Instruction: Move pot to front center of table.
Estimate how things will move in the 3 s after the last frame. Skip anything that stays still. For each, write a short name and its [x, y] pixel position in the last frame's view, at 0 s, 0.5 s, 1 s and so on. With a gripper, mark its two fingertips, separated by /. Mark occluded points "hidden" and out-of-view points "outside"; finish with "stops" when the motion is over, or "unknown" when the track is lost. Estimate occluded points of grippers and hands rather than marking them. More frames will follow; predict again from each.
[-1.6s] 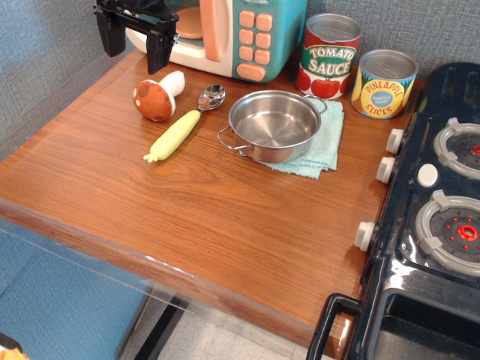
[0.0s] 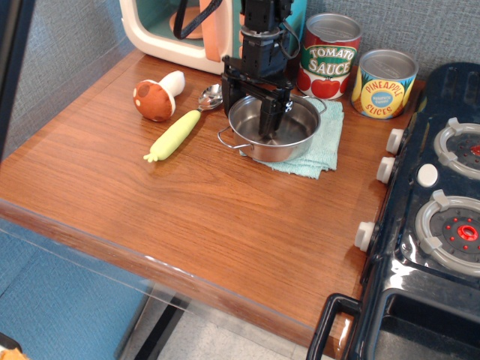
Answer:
steel pot: [274, 126] [277, 129] [273, 117] [248, 155] [235, 188] [228, 210] [224, 223]
black robot gripper: [232, 116]/[267, 135] [239, 121]/[254, 128] [232, 106]/[241, 110] [206, 145]/[214, 149] [189, 167]/[205, 177] [177, 175]/[203, 193] [170, 180]/[203, 202]

